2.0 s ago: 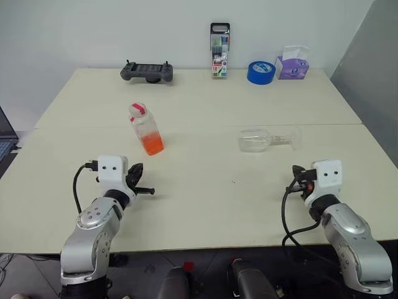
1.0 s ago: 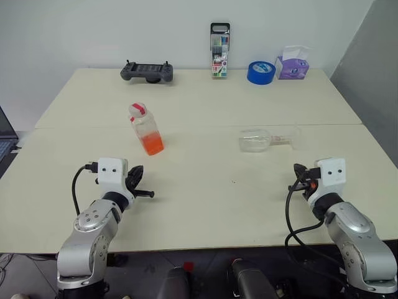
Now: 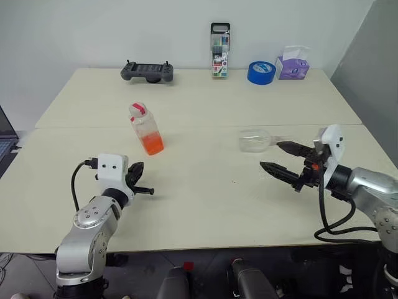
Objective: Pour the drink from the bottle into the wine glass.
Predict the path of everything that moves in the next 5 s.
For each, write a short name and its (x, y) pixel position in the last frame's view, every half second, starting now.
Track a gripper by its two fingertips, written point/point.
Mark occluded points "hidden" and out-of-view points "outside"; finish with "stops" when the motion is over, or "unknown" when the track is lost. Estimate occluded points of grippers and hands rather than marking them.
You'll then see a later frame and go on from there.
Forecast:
left gripper: (141, 162)/(144, 162) (116, 153)/(154, 156) (119, 138)/(155, 141) (126, 127)/(156, 131) (128, 124)/(153, 130) (129, 119)/(152, 126) (134, 114)/(154, 123) (141, 112)/(161, 121) (142, 112)/(162, 120) (139, 112)/(158, 119) (136, 112)/(154, 118)
right gripper: (260, 163)/(276, 143) (255, 150)/(271, 130) (252, 149)/(268, 129) (251, 149)/(268, 130) (252, 148)/(269, 130) stops

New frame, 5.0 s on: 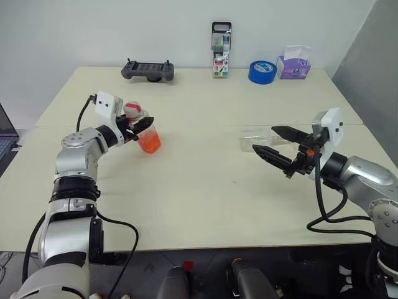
clear bottle with orange drink: (143, 128) (146, 127) (149, 125) (148, 126) (147, 126) (147, 126) (148, 126) (149, 126) (200, 133) (214, 144) (216, 146)
bottle cap with red stripe: (132, 108) (136, 107) (142, 103) (139, 105) (138, 105) (138, 105) (139, 105) (140, 105) (197, 110) (213, 121) (216, 122)
left gripper: (136, 112)/(154, 118) (137, 110)/(157, 115) (140, 107)/(160, 111) (135, 115)/(163, 120) (133, 116)/(162, 122) (132, 112)/(160, 119) (133, 111)/(158, 118) (136, 111)/(156, 115) (197, 116)/(211, 125) (214, 129)/(224, 141) (217, 130)/(227, 142)
right gripper: (252, 146)/(271, 128) (252, 145)/(272, 127) (253, 144)/(273, 126) (253, 145)/(273, 128) (253, 145)/(273, 129) (253, 145)/(273, 129) (253, 145)/(273, 129) (253, 145)/(273, 128) (229, 123)/(251, 103) (205, 128)/(226, 111) (206, 126)/(224, 112)

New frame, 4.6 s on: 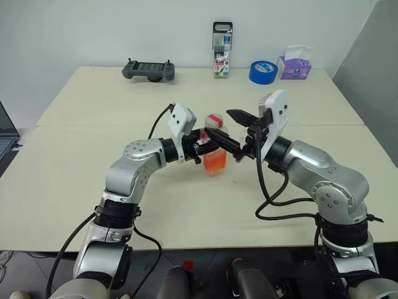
clear bottle with orange drink: (215, 145) (217, 146) (218, 148) (219, 150) (224, 149) (225, 147) (226, 147) (228, 149) (229, 150) (230, 152) (227, 153)
bottle cap with red stripe: (214, 121) (216, 122) (217, 123) (217, 125) (222, 125) (222, 122) (224, 122) (225, 124) (227, 126) (228, 127) (225, 128)
left gripper: (215, 130)/(225, 141) (218, 130)/(228, 142) (220, 131)/(230, 143) (223, 133)/(232, 148) (226, 133)/(236, 147) (225, 130)/(235, 144) (226, 131)/(236, 145) (228, 132)/(238, 147) (230, 134)/(241, 148) stops
right gripper: (204, 128)/(226, 111) (206, 125)/(223, 112) (209, 124)/(219, 114) (216, 134)/(220, 116) (233, 147)/(243, 123) (208, 129)/(229, 108) (212, 126)/(227, 112) (212, 127)/(228, 108) (211, 128)/(230, 105) (210, 128)/(229, 106) (217, 134)/(227, 118)

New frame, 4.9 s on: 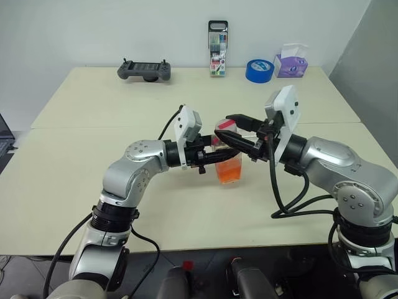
clear bottle with orange drink: (228, 153) (223, 154) (218, 155) (220, 152) (217, 154) (215, 153) (216, 153) (215, 154) (214, 148) (212, 155) (208, 152)
bottle cap with red stripe: (226, 128) (221, 130) (216, 131) (218, 127) (216, 130) (215, 129) (215, 129) (215, 130) (225, 118) (271, 128) (276, 152)
left gripper: (231, 136)/(241, 150) (226, 137)/(236, 152) (221, 138)/(231, 154) (223, 135)/(233, 151) (221, 136)/(231, 152) (219, 136)/(228, 153) (220, 136)/(229, 153) (220, 136)/(229, 153) (218, 131)/(228, 147) (217, 137)/(226, 153) (212, 134)/(222, 149)
right gripper: (214, 131)/(226, 116) (229, 146)/(234, 123) (243, 162)/(243, 130) (202, 133)/(223, 107) (210, 132)/(229, 106) (221, 144)/(238, 116) (197, 141)/(215, 113) (203, 133)/(212, 118) (213, 121)/(222, 109) (261, 129)/(274, 118) (267, 146)/(286, 132)

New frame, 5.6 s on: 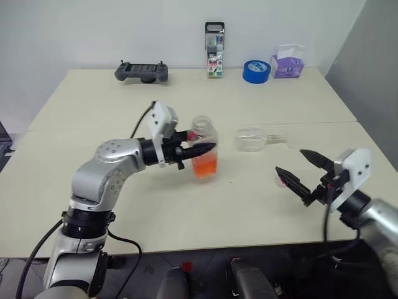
clear bottle with orange drink: (203, 148) (147, 112) (136, 116) (138, 120) (138, 120) (144, 120) (142, 120) (138, 122) (137, 122) (138, 122) (142, 120)
bottle cap with red stripe: (282, 181) (287, 181) (289, 182) (290, 183) (289, 183) (291, 183) (290, 182) (285, 176) (282, 170) (282, 170) hidden
clear wine glass: (265, 139) (269, 140) (272, 141) (272, 141) (272, 141) (275, 141) (273, 141) (270, 140) (269, 140) (257, 128) (216, 84)
left gripper: (206, 130)/(216, 145) (134, 98)/(157, 100) (121, 103)/(142, 103) (120, 108)/(148, 109) (115, 123)/(150, 125) (135, 152)/(163, 162) (173, 158)/(189, 181) (187, 151)/(201, 175) (189, 150)/(204, 174) (179, 156)/(196, 177) (144, 165)/(169, 180)
right gripper: (275, 167)/(300, 150) (219, 138)/(233, 108) (210, 137)/(222, 107) (208, 136)/(221, 107) (212, 139)/(226, 111) (242, 151)/(258, 123) (285, 160)/(295, 132) (289, 154)/(292, 127) (280, 147)/(283, 123) (265, 134)/(267, 126) (215, 107)/(221, 104)

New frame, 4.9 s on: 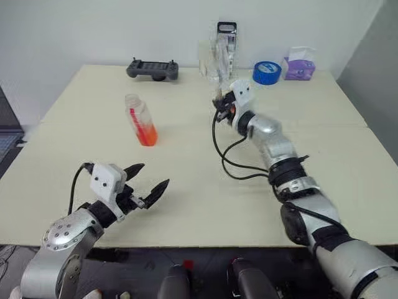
clear bottle with orange drink: (141, 120) (144, 121) (151, 124) (155, 130) (136, 129) (129, 128) (131, 127) (136, 125) (139, 123) (140, 122) (142, 121)
bottle cap with red stripe: hidden (287, 173) (290, 177) (289, 181) (280, 175) (277, 173) (279, 174) (282, 174) hidden hidden hidden
clear wine glass: (215, 77) (221, 112) (236, 134) (249, 153) (222, 132) (210, 123) (215, 124) (219, 125) (221, 124) (224, 124) (225, 124)
left gripper: (145, 164)/(170, 179) (140, 170)/(167, 183) (140, 171)/(167, 184) (141, 170)/(167, 184) (136, 166)/(163, 179) (129, 164)/(157, 177) (125, 164)/(152, 176) (112, 163)/(141, 172) (100, 149)/(129, 152) (122, 130)/(149, 136) (128, 120)/(158, 125)
right gripper: (214, 102)/(220, 98) (219, 130)/(225, 127) (233, 148)/(240, 145) (244, 164)/(251, 161) (219, 146)/(225, 143) (206, 137)/(213, 134) (205, 144)/(226, 133) (221, 155)/(237, 140) (225, 180)/(235, 151) (216, 166)/(230, 140) (218, 164)/(233, 138)

